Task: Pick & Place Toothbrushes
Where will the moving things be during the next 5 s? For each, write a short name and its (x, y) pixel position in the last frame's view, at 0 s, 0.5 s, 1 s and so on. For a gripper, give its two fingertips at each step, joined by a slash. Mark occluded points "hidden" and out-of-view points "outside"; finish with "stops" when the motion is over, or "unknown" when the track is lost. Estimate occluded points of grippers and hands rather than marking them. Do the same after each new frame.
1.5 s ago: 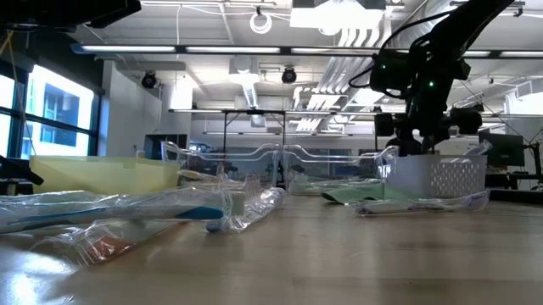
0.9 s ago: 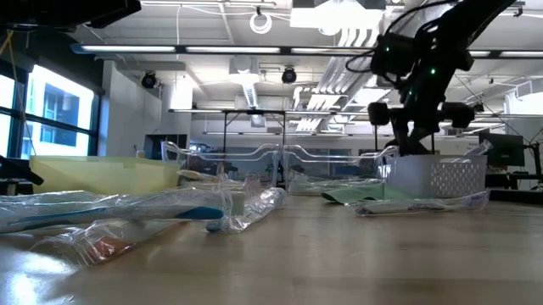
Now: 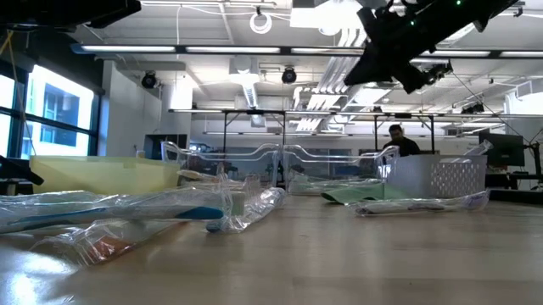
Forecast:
robot's right gripper: (346, 82)/(346, 82) (335, 56)/(335, 56) (335, 45)/(335, 45) (335, 45)/(335, 45) (335, 45)/(335, 45) (344, 28)/(344, 28) (377, 41)/(376, 41) (473, 77)/(472, 77) outside outside outside

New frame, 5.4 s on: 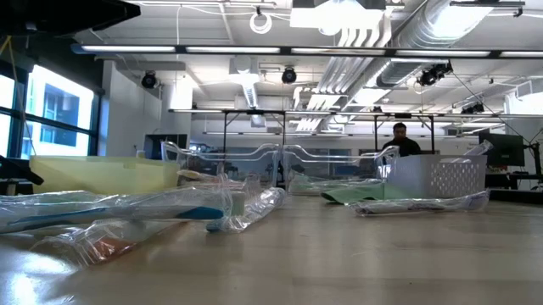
wrapped grey toothbrush: hidden hidden (532, 218) (505, 156) (458, 59) (392, 61) (387, 93) (403, 116) (410, 132) hidden hidden
robot's left gripper: (140, 8)/(126, 10) (140, 9)/(126, 11) (140, 13)/(125, 16) (140, 13)/(125, 16) (140, 11)/(125, 13) (140, 7)/(126, 6) (140, 9)/(125, 7) (140, 11)/(125, 10) (140, 16)/(125, 15) stops
robot's right gripper: outside outside outside outside (498, 78)/(497, 79) (399, 69)/(399, 69) (390, 101)/(391, 101) (408, 115)/(409, 115) (415, 142)/(416, 142) (418, 148)/(425, 149) (414, 147)/(424, 148)

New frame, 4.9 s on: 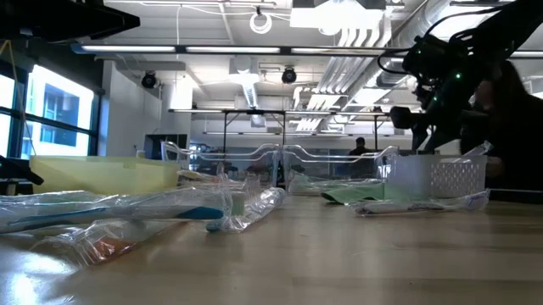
robot's right gripper: (415, 148)/(426, 149) (382, 141)/(388, 144) (372, 133)/(373, 135) (363, 107)/(363, 107) (372, 114)/(372, 114) (398, 118)/(398, 118) (399, 115)/(399, 115) (401, 116)/(401, 116) (437, 156)/(428, 157) (472, 206)/(457, 201) (477, 212)/(464, 208)

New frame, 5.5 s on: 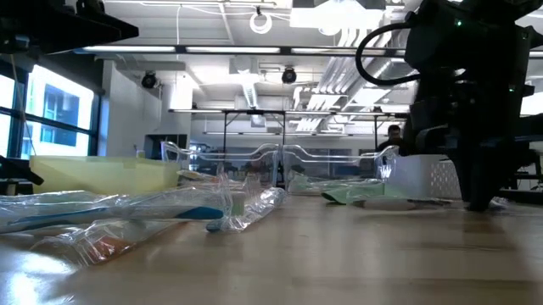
wrapped white and purple toothbrush: (428, 203) (403, 147) (377, 91) (384, 88) (403, 108) (419, 126) (422, 141) (420, 153) hidden hidden hidden
robot's left gripper: (138, 30)/(121, 33) (138, 30)/(121, 32) (139, 23)/(123, 24) (140, 19)/(124, 16) (140, 17)/(125, 19) (141, 19)/(128, 22) stops
robot's right gripper: (473, 210)/(471, 210) (461, 181)/(460, 181) (400, 109)/(400, 109) (399, 104)/(400, 104) (410, 125)/(411, 125) (424, 131)/(425, 131) (425, 144)/(426, 145) (425, 155)/(426, 155) (420, 157)/(428, 157) (422, 155)/(430, 155) (416, 147)/(423, 148)

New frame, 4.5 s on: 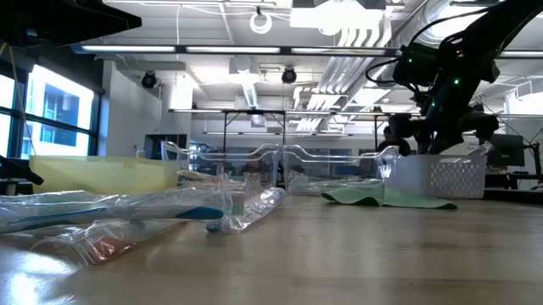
robot's left gripper: (141, 20)/(128, 24) (141, 20)/(128, 24) (141, 20)/(128, 24) (141, 20)/(128, 24) (141, 20)/(128, 23) (141, 20)/(128, 23) (141, 19)/(128, 20) (141, 6)/(127, 2) (143, 12)/(126, 9) (163, 18)/(146, 20) (167, 6)/(150, 5)
robot's right gripper: (422, 155)/(430, 155) (416, 147)/(423, 148) (411, 131)/(419, 132) (406, 125)/(413, 127) (404, 125)/(410, 127) (376, 113)/(380, 117) (366, 91)/(369, 97) (360, 55)/(357, 64) (357, 70)/(354, 78) stops

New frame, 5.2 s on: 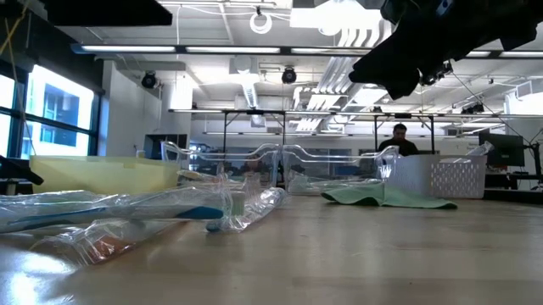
wrapped pale green toothbrush: (154, 203) (154, 203) (154, 203) (154, 203) (154, 203) (164, 183) (174, 163) (202, 179) (227, 200) stops
robot's left gripper: (169, 16)/(151, 16) (165, 75)/(136, 78) (153, 153)/(115, 162) (155, 180)/(109, 189) (165, 198)/(127, 205) (153, 200)/(148, 201) (167, 171)/(167, 171) (208, 84)/(208, 84) (203, 72)/(203, 72) (183, 112)/(174, 112) (187, 161)/(159, 164)

